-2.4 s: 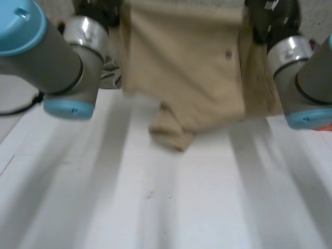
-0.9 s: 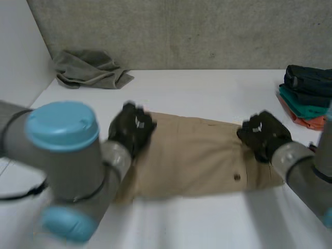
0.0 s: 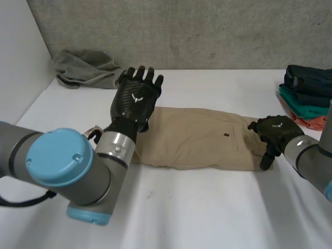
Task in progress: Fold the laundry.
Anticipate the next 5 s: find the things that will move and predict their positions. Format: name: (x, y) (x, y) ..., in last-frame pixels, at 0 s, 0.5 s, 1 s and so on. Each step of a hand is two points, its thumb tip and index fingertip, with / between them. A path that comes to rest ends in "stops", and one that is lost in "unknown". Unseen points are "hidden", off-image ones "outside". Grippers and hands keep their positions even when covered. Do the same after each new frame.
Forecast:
tan shorts: (197, 139) (214, 141) (193, 135) (189, 145) (188, 148) (187, 149) (186, 144) (184, 140) (189, 126) (211, 75) (282, 71)
left robot hand: (145, 128)/(161, 77) (147, 139)/(162, 84) (135, 136)/(148, 78) (156, 105)/(171, 51) (162, 161)/(175, 120) (162, 135)/(181, 84) (167, 140)/(191, 85) (171, 146)/(200, 86) (173, 146)/(203, 85) (176, 142)/(206, 79) (183, 144)/(216, 80)
right robot hand: (264, 168)/(249, 127) (296, 150)/(285, 126) (169, 148)/(157, 134) (207, 122)/(193, 65) (214, 160)/(199, 122) (226, 136)/(209, 91) (215, 148)/(198, 108) (204, 159)/(187, 125) (205, 142)/(192, 114) (230, 77)/(222, 51) outside

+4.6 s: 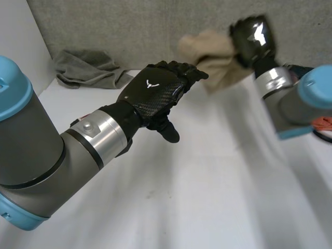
tan shorts: (218, 60) (298, 74) (314, 79) (313, 82) stops
grey towel: (90, 71) (90, 71) (90, 71) (90, 71) (90, 71) (90, 71) (90, 71) (90, 71) (90, 71) (53, 32) (61, 103)
left robot hand: (176, 140)/(207, 77) (185, 145)/(219, 81) (187, 146)/(222, 81) (181, 112)/(210, 37) (149, 92)/(169, 24) (103, 96)/(114, 51) (76, 99)/(81, 67) (78, 100)/(81, 68) (79, 102)/(80, 68) (71, 92)/(68, 56) (70, 83)/(67, 41)
right robot hand: (238, 59)/(231, 32) outside outside outside outside outside (239, 172)/(215, 128) (238, 173)/(214, 130) (238, 175)/(213, 132) stops
human hand on the left: outside outside outside outside outside outside outside outside (104, 75)/(103, 69) outside (103, 93)/(95, 91)

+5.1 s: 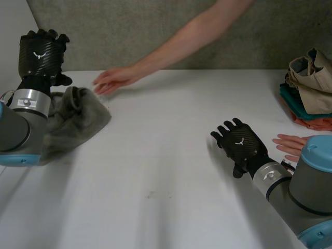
grey towel: (65, 123) (66, 126) (65, 126) (91, 123) (121, 155) (127, 163) (126, 162) (120, 125) (129, 112) (149, 131) (161, 150)
left robot hand: (71, 81)/(67, 38) (67, 117)/(63, 73) (80, 111)/(83, 89) (114, 104)/(121, 81) (140, 133)/(153, 83) (111, 163)/(124, 119) (138, 165)/(150, 134) (132, 88)/(140, 67) (116, 61)/(121, 40) (108, 98)/(111, 77) (102, 129)/(109, 98)
right robot hand: (237, 176)/(212, 133) (236, 177)/(211, 134) (227, 160)/(204, 110) (253, 139)/(240, 88) (253, 149)/(240, 100) (210, 178)/(189, 129) (230, 187)/(211, 137) (220, 178)/(212, 128) (211, 152)/(207, 111) (222, 125)/(214, 97) (239, 123)/(221, 95)

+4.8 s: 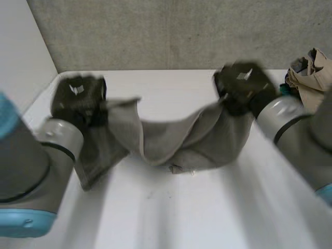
grey towel: (161, 143) (161, 160) (161, 163) (157, 163) (166, 160) (179, 157) (192, 155) (170, 89) (166, 74) (178, 133) (190, 151)
left robot hand: (103, 120)/(105, 99) (102, 143)/(116, 96) (105, 156)/(123, 127) (96, 143)/(114, 113) (89, 139)/(104, 112) (82, 139)/(94, 117) (75, 139)/(84, 122) (68, 88)/(72, 67) (68, 93)/(73, 70) (87, 156)/(98, 131) (108, 138)/(117, 111)
right robot hand: (228, 108)/(218, 88) (255, 146)/(227, 106) (230, 153)/(190, 123) (210, 142)/(189, 126) (239, 139)/(220, 124) (279, 140)/(257, 122) (319, 140)/(293, 120) (287, 88)/(269, 65) (269, 87)/(258, 65) (270, 144)/(255, 123) (272, 138)/(258, 110)

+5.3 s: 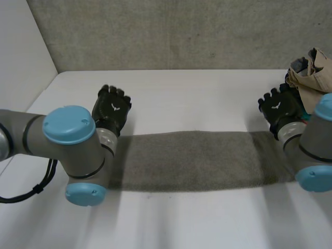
grey towel: (197, 161) (209, 164) (221, 166) (185, 170) (178, 170) (167, 174) (158, 176) (157, 176) (157, 176) (157, 174) (157, 163)
left robot hand: (120, 127)/(129, 99) (115, 140)/(127, 100) (110, 154)/(124, 102) (103, 151)/(115, 93) (116, 158)/(129, 103) (103, 153)/(114, 95) (130, 154)/(141, 97) (143, 184)/(154, 133) (137, 177)/(153, 122) (143, 145)/(165, 83) (145, 146)/(167, 84)
right robot hand: (274, 135)/(260, 102) (297, 137)/(284, 109) (320, 139)/(308, 117) (174, 188)/(152, 163) (203, 180)/(187, 155) (182, 203)/(153, 171) (176, 190)/(153, 145) (187, 182)/(171, 136) (178, 200)/(155, 154) (177, 206)/(148, 157) (174, 188)/(150, 148)

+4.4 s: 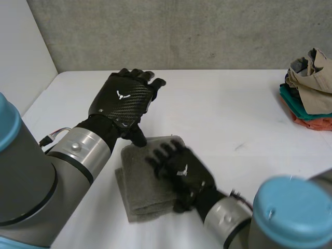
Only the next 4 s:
grey towel: (157, 176) (157, 165) (158, 154) (162, 145) (176, 146) (175, 145) (184, 118) (240, 37) (316, 61)
left robot hand: (143, 144)/(164, 82) (145, 146)/(167, 84) (147, 148)/(169, 85) (148, 148)/(170, 86) (146, 146)/(168, 84) (147, 148)/(168, 87) (148, 143)/(170, 81) (158, 121)/(183, 52) (178, 120)/(209, 47)
right robot hand: (177, 209)/(148, 159) (174, 191)/(149, 150) (171, 174)/(151, 140) (174, 159)/(158, 130) (197, 159)/(179, 123) (196, 167)/(177, 132) (201, 128)/(189, 104) (241, 39)/(233, 13) outside

